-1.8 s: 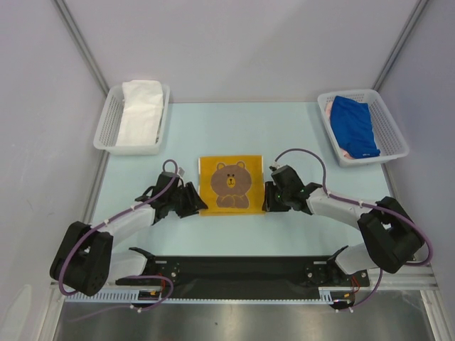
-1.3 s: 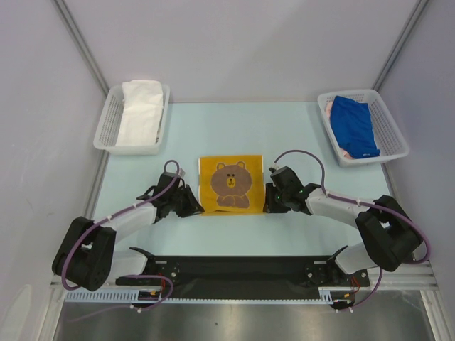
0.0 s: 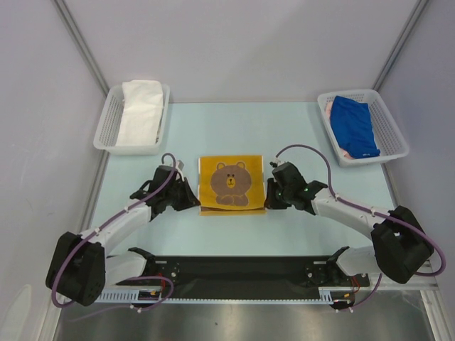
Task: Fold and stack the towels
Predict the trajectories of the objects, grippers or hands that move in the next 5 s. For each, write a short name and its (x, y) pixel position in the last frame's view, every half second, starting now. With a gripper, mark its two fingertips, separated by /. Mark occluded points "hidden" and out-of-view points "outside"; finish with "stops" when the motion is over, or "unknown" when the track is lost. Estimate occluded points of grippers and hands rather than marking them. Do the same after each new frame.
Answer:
robot's left gripper: (199, 203)/(199, 203) (200, 213)/(201, 213) (193, 210)/(202, 207) (222, 160)/(225, 158) (228, 153)/(229, 152) (222, 160)/(227, 157) (221, 161)/(223, 160) (220, 161)/(224, 158) (218, 156)/(225, 151) (215, 161)/(221, 157) (216, 163)/(220, 158)
robot's right gripper: (265, 205)/(266, 205) (266, 213)/(268, 213) (264, 211)/(277, 211) (239, 158)/(240, 159) (227, 156)/(227, 156) (227, 157)/(227, 157) (231, 155)/(231, 155) (252, 152)/(252, 152) (264, 152)/(264, 152) (267, 144)/(267, 144) (248, 157)/(248, 157)

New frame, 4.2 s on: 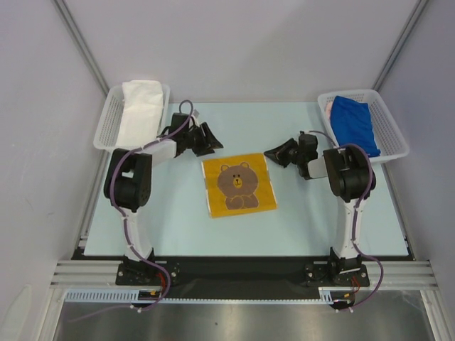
robot's left gripper: (215, 151)/(222, 147) (217, 168)/(222, 164) (212, 162)/(216, 157) (207, 161)/(212, 156) (203, 155)/(208, 150) (198, 153)/(205, 148) (193, 162)/(201, 156) (199, 164)/(207, 159) (202, 160)/(208, 157) (204, 159)/(207, 158) (205, 159)/(211, 156)
robot's right gripper: (266, 152)/(266, 152) (253, 142)/(253, 142) (254, 156)/(254, 156) (258, 157)/(258, 157) (261, 156)/(261, 156) (271, 162)/(271, 162) (270, 143)/(273, 145) (268, 149)/(272, 150) (261, 151)/(265, 152) (262, 152)/(266, 152) (265, 154)/(270, 155)

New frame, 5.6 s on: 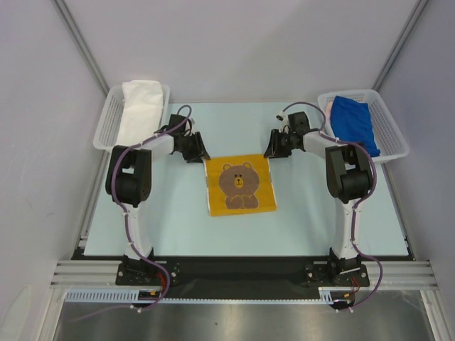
yellow bear-print towel: (240, 185) (239, 183) (238, 174) (237, 167) (237, 168) (237, 168) (237, 168) (236, 164) (236, 166) (235, 172) (235, 174)
robot's left gripper: (203, 162)/(209, 159) (206, 161)/(206, 161) (211, 144)/(211, 144) (210, 138)/(210, 138) (211, 141)/(211, 141) (211, 141)/(211, 141) (211, 141)/(211, 141) (207, 134)/(207, 134) (203, 144)/(203, 144) (202, 157)/(202, 157) (195, 168)/(200, 165)
robot's right gripper: (265, 156)/(269, 157) (266, 156)/(267, 156) (272, 150)/(272, 150) (273, 136)/(275, 136) (269, 143)/(274, 144) (266, 144)/(272, 144) (268, 144)/(269, 144) (269, 136)/(270, 136) (268, 144)/(268, 144) (268, 156)/(268, 156) (269, 169)/(275, 170)

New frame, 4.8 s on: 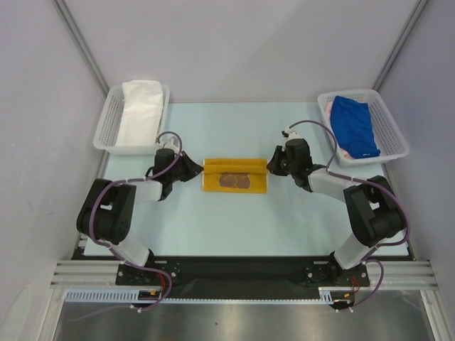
robot's left gripper: (201, 168)/(202, 168) (192, 156)/(198, 153) (202, 171)/(210, 168) (200, 178)/(208, 174) (199, 179)/(208, 175) (201, 174)/(207, 171) (204, 172)/(205, 172) (204, 168)/(204, 168) (205, 167)/(205, 167) (203, 175)/(203, 175) (202, 183)/(202, 183)
robot's right gripper: (268, 166)/(270, 166) (271, 163)/(275, 164) (265, 171)/(268, 172) (266, 176)/(270, 177) (265, 177)/(271, 178) (264, 177)/(269, 178) (265, 177)/(265, 177) (267, 174)/(267, 174) (268, 172)/(268, 172) (268, 180)/(268, 180) (267, 187)/(267, 187)

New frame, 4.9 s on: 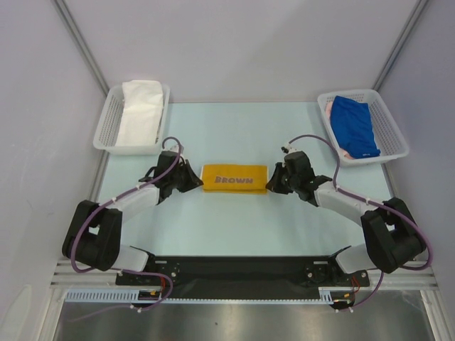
robot's left gripper: (202, 183)/(202, 183) (202, 183)/(203, 183) (196, 185)/(202, 182) (211, 172)/(216, 170) (214, 187)/(218, 184) (210, 183)/(216, 180) (215, 166)/(220, 163) (214, 172)/(219, 169) (203, 169)/(210, 165) (199, 181)/(209, 176) (202, 179)/(212, 175)
robot's right gripper: (267, 186)/(267, 186) (267, 192)/(267, 192) (266, 192)/(272, 193) (247, 176)/(250, 177) (252, 185)/(254, 186) (256, 184)/(258, 185) (240, 163)/(242, 164) (242, 167)/(244, 168) (256, 164)/(258, 166) (261, 165)/(264, 166) (261, 162)/(265, 163)

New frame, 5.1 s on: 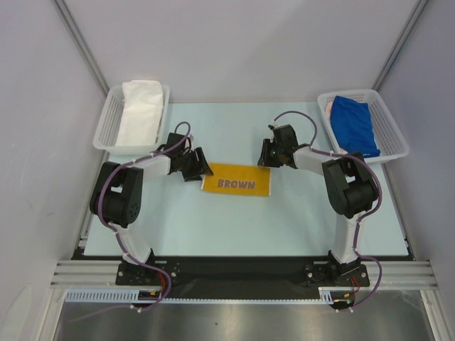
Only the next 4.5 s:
yellow bear-print towel: (236, 179) (233, 187) (228, 192) (225, 195) (224, 195) (224, 195) (221, 196) (211, 197) (193, 196) (169, 194)
robot's left gripper: (201, 178)/(212, 174) (193, 175)/(206, 170) (192, 167)/(205, 166) (196, 161)/(210, 164) (201, 163)/(213, 167) (207, 171)/(214, 173) (207, 175)/(207, 175) (192, 180)/(192, 180) (175, 177)/(175, 177) (161, 168)/(161, 168)
robot's right gripper: (259, 164)/(263, 164) (259, 182)/(263, 182) (249, 201)/(253, 201) (246, 197)/(250, 196) (245, 197)/(249, 196) (243, 196)/(247, 196) (241, 196)/(245, 196) (241, 196)/(245, 195) (221, 199)/(225, 199) (188, 211)/(191, 210)

